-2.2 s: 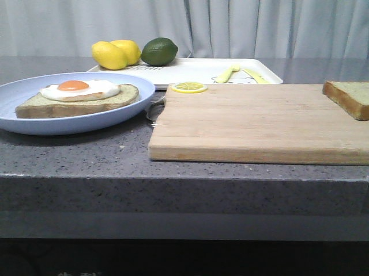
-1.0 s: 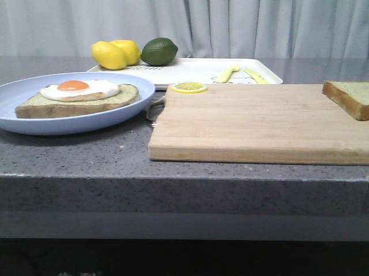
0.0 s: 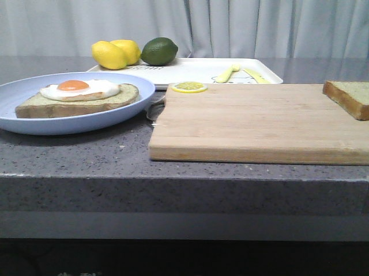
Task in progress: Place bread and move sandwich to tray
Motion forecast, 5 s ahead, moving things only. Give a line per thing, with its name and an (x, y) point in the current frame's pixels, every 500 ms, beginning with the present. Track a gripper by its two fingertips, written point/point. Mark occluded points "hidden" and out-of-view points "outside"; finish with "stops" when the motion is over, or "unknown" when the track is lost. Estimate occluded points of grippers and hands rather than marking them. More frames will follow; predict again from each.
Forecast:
plain bread slice: (353, 99) (353, 99) (353, 99) (353, 99) (347, 99) (342, 80) (224, 16) (72, 32) (67, 73) (69, 77) (69, 77)
right gripper: outside outside outside outside outside outside outside (107, 3)/(115, 14) (105, 41)/(115, 59) (125, 32)/(141, 57) outside

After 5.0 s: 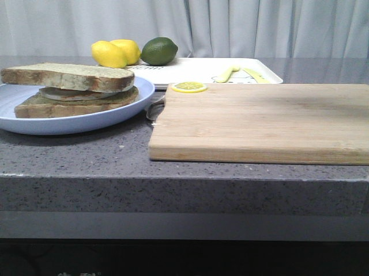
plain bread slice: (69, 77) (69, 77) (69, 77) (69, 77) (69, 77) (66, 76) (60, 43) (103, 12) (149, 28) (164, 44) (169, 46)
light blue plate: (70, 104) (70, 104) (70, 104) (70, 104) (70, 104) (68, 103) (62, 70) (100, 36) (145, 48) (163, 62) (167, 64)
toast with fried egg: (77, 100) (77, 100) (77, 100) (77, 100) (77, 100) (73, 99) (62, 66) (104, 31) (152, 44) (168, 60) (173, 62)
left gripper: outside outside outside outside (11, 98)/(2, 117) (6, 99)/(2, 111) outside (80, 22)/(72, 27) (101, 43)/(94, 48) (121, 61)/(114, 66) (126, 52)/(116, 59)

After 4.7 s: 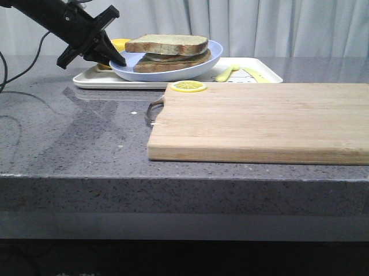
plain bread slice: (167, 44) (170, 48) (173, 51) stops
light blue plate: (166, 62) (168, 65) (170, 68) stops
left gripper: (125, 64)/(118, 68) (126, 45)/(116, 53) (127, 27)/(114, 39) outside outside outside outside outside outside outside outside

